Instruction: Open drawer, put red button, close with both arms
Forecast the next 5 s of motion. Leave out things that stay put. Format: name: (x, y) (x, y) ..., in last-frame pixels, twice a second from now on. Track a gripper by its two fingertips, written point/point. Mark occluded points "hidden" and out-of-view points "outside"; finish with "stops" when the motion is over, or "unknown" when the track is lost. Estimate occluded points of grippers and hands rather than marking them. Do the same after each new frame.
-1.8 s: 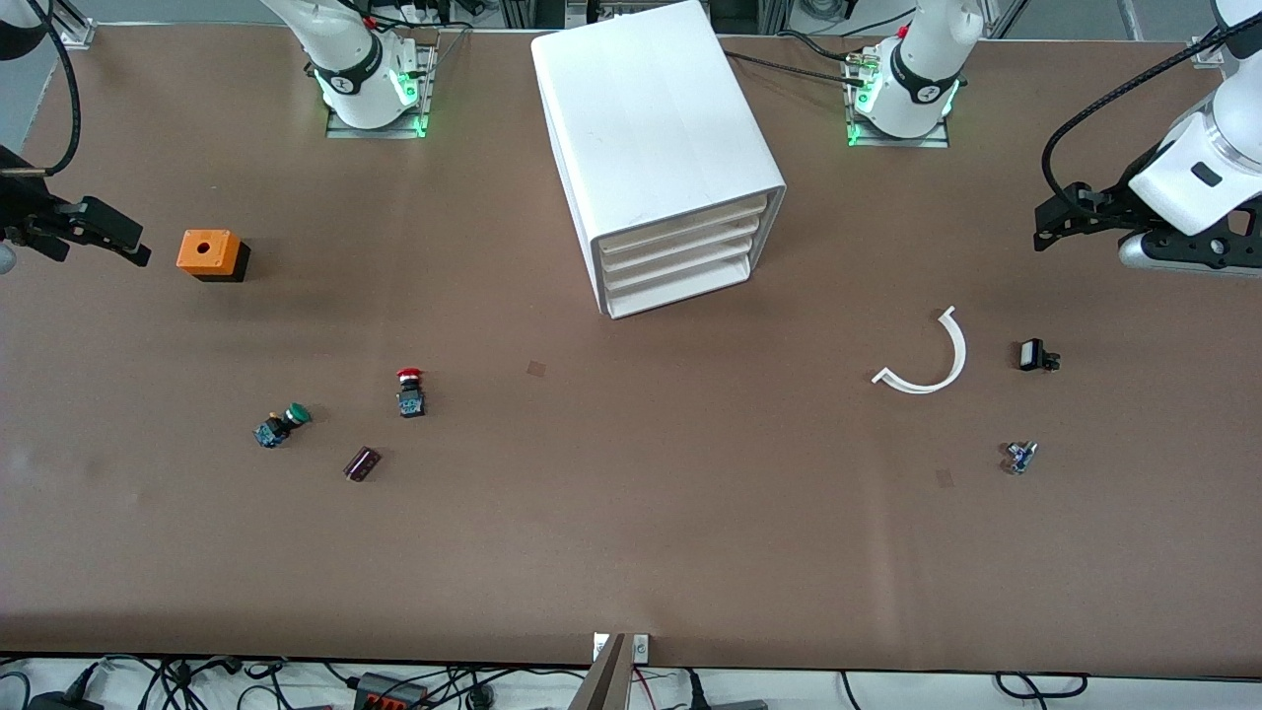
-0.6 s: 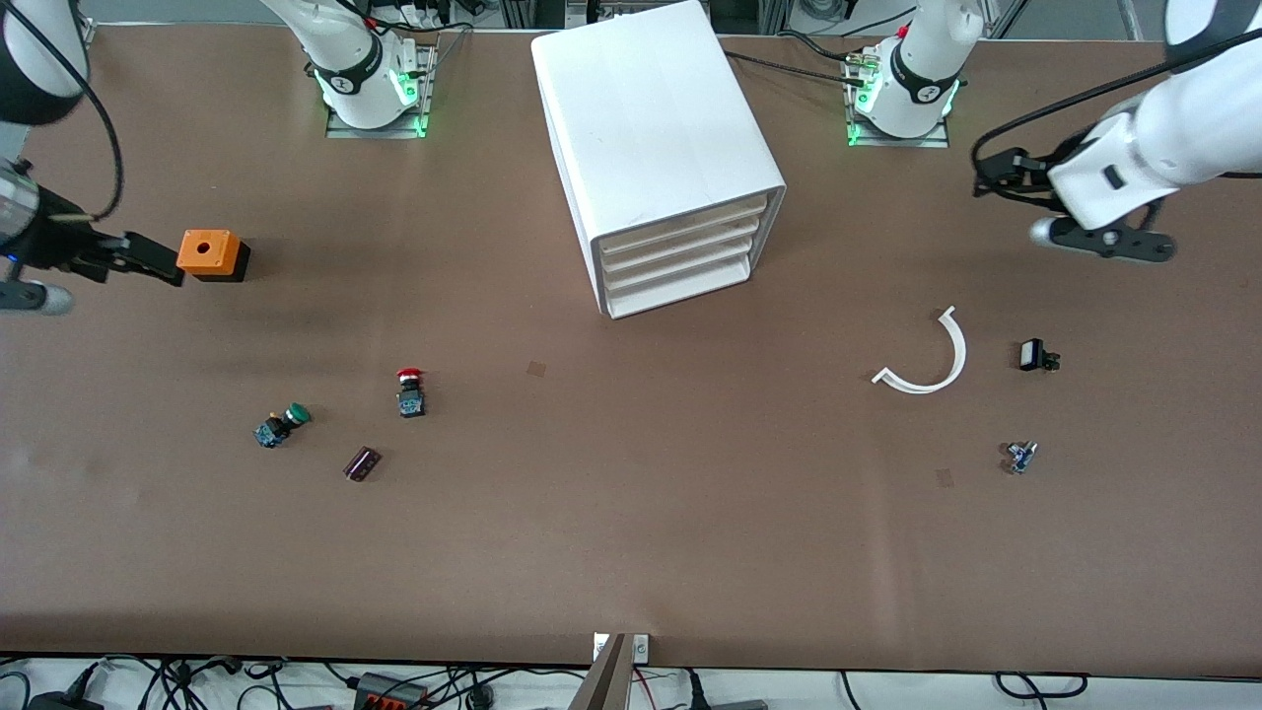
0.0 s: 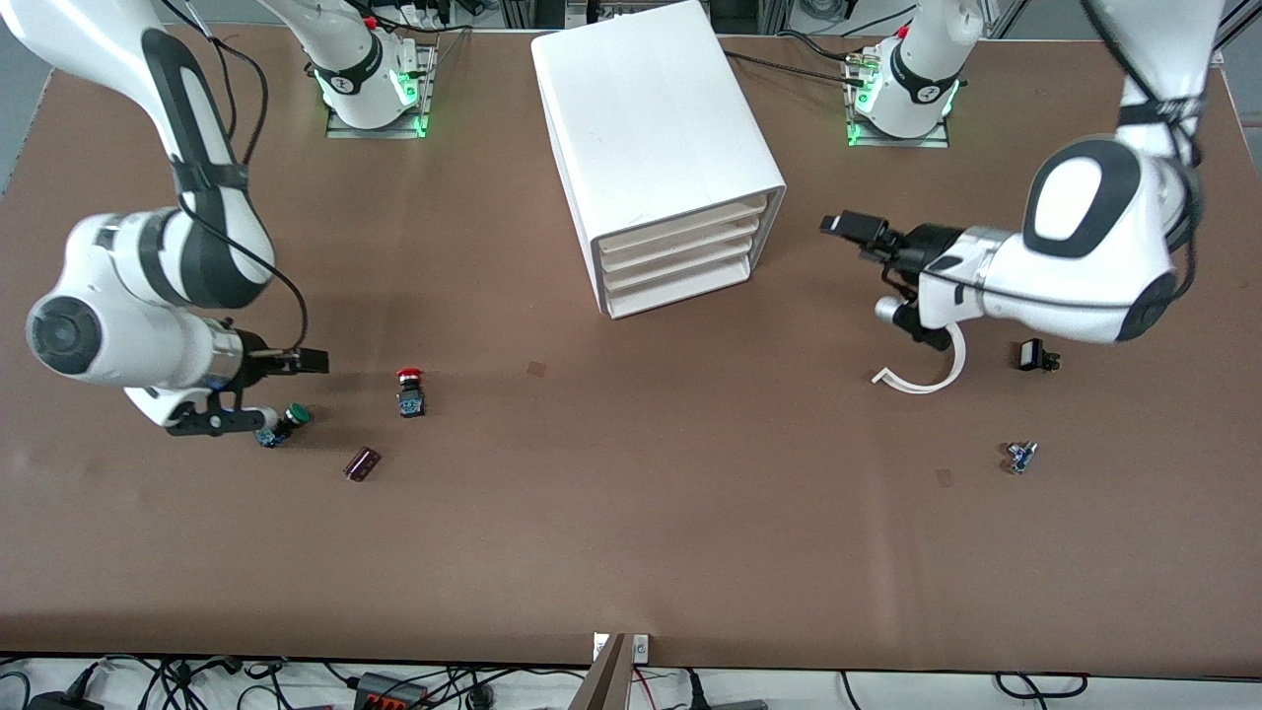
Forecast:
red push button: (410, 392) (410, 392) (410, 392) (410, 392) (416, 397) (447, 422) (505, 424) (610, 368) (679, 314) (696, 295) (695, 292)
white plastic drawer: (659, 158) (659, 158) (659, 158) (659, 158) (661, 166) (673, 208) (681, 240) stops
robot's left gripper: (822, 225)/(858, 250) (769, 261)/(779, 293) (726, 241)/(728, 270) (711, 225)/(712, 246) (707, 231)/(707, 236) (713, 252)/(713, 256) (733, 300)/(733, 307) (774, 314)/(782, 335) (847, 338)/(889, 349) (873, 345)/(928, 349) (858, 345)/(914, 347)
robot's right gripper: (265, 370)/(321, 367) (360, 410)/(414, 400) (366, 406)/(419, 398) (381, 395)/(432, 388) (395, 391)/(416, 388) (391, 424)/(411, 421) (476, 419)/(498, 411) (600, 358)/(621, 347) (662, 305)/(681, 295) (668, 285)/(687, 276) (664, 283)/(692, 270)

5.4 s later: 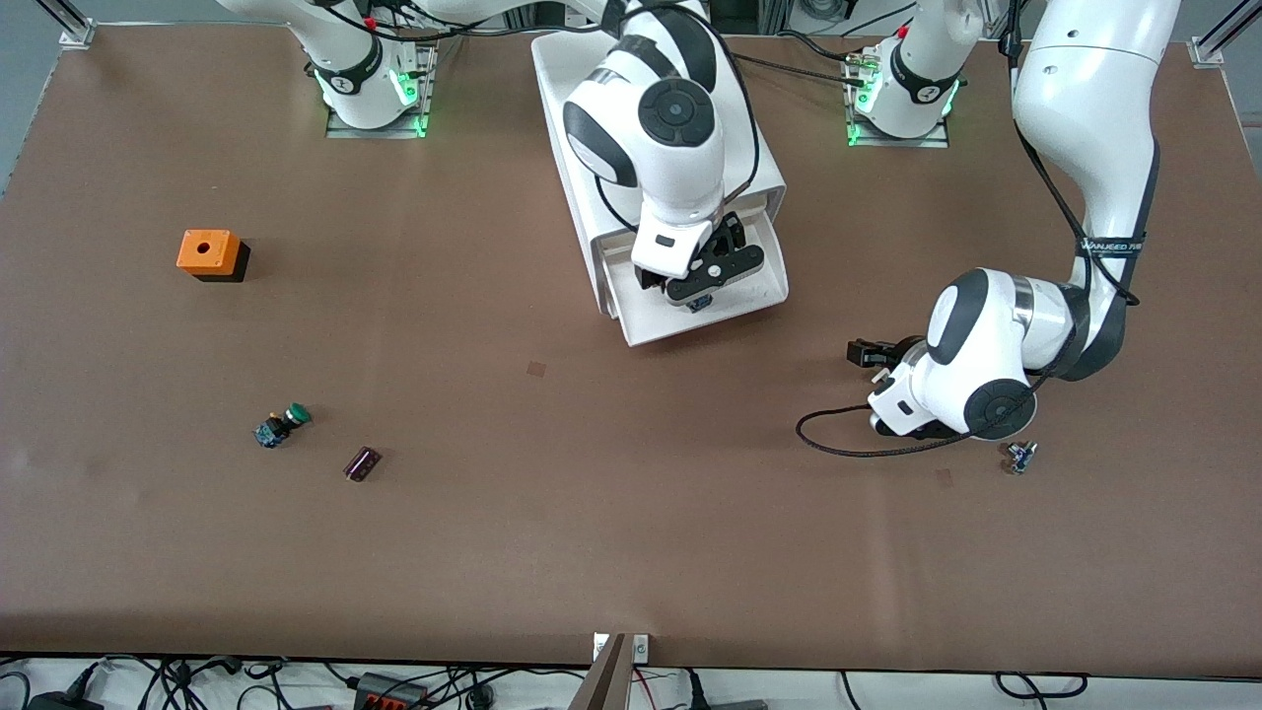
red push button: (694, 290) (688, 284) (688, 284) (682, 269) (674, 237) (670, 227) stops
white plastic drawer: (682, 245) (682, 245) (682, 244) (676, 225) (664, 182) (659, 160) stops
robot's left gripper: (859, 345)/(914, 348) (821, 361)/(876, 355) (722, 359)/(776, 349) (677, 320)/(729, 309) (665, 280)/(717, 272) (660, 266)/(712, 259) (671, 282)/(725, 273) (783, 328)/(846, 314) (922, 321)/(993, 326) (1039, 294)/(1117, 307) (1064, 268)/(1148, 280)
robot's right gripper: (661, 288)/(716, 265) (527, 354)/(595, 344) (368, 401)/(436, 398) (319, 406)/(386, 405) (270, 396)/(335, 400) (124, 360)/(196, 369) (48, 320)/(127, 327) (69, 321)/(146, 327) (73, 289)/(150, 293) (94, 281)/(171, 280) (89, 279)/(168, 278)

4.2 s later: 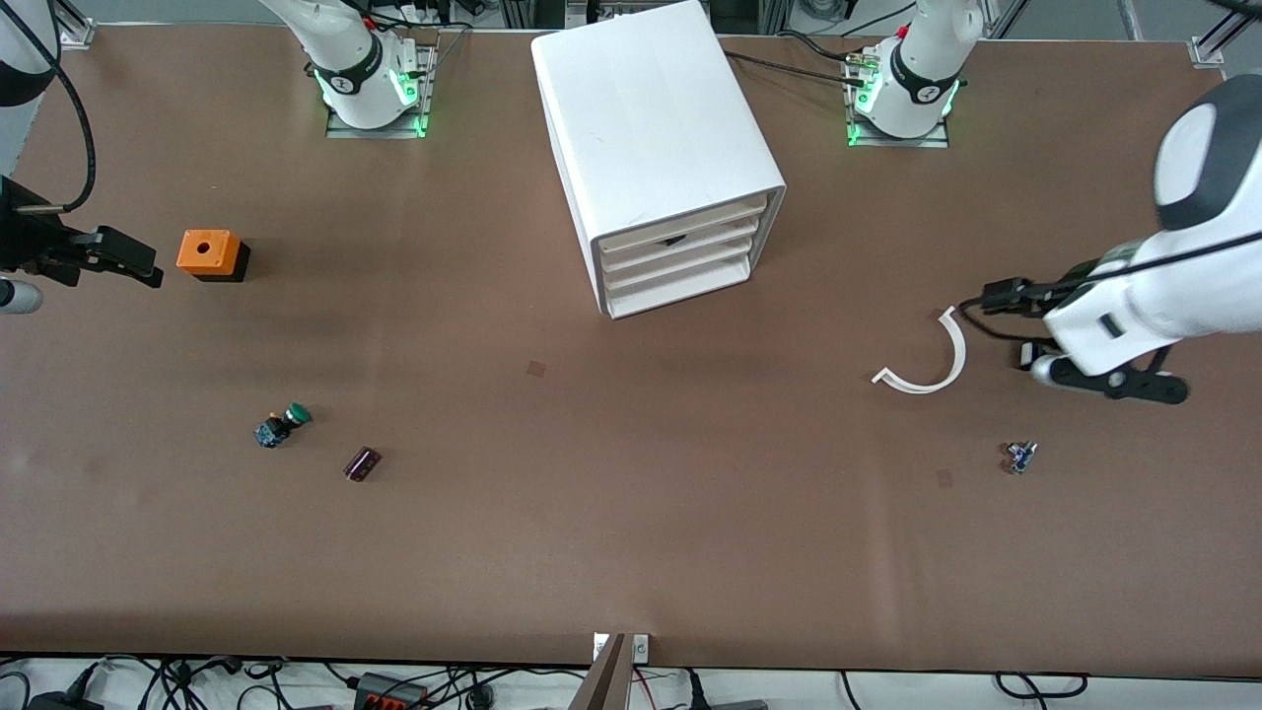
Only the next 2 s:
robot's left gripper: (985, 307)/(1059, 319) (1063, 276)/(1145, 288) (1068, 270)/(1148, 280) stops

